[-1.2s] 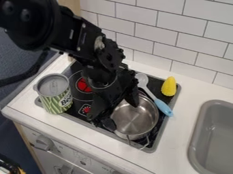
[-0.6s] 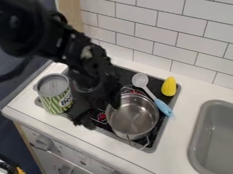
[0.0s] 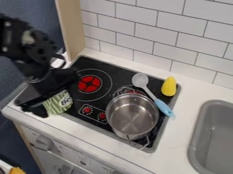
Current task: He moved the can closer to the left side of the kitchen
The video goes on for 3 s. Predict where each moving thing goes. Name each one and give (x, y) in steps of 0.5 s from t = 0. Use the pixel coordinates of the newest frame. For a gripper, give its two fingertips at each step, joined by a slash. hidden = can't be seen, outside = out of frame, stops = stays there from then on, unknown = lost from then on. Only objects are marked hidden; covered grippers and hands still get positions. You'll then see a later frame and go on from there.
green beans can: (54, 94) (54, 93) (53, 89) (53, 79) (54, 75) stops
black robot gripper: (45, 116)/(74, 94) (33, 122)/(64, 111) (26, 118)/(56, 108) (35, 110)/(61, 100) (50, 100)/(74, 90) (47, 102)/(74, 89) (45, 103)/(74, 88)

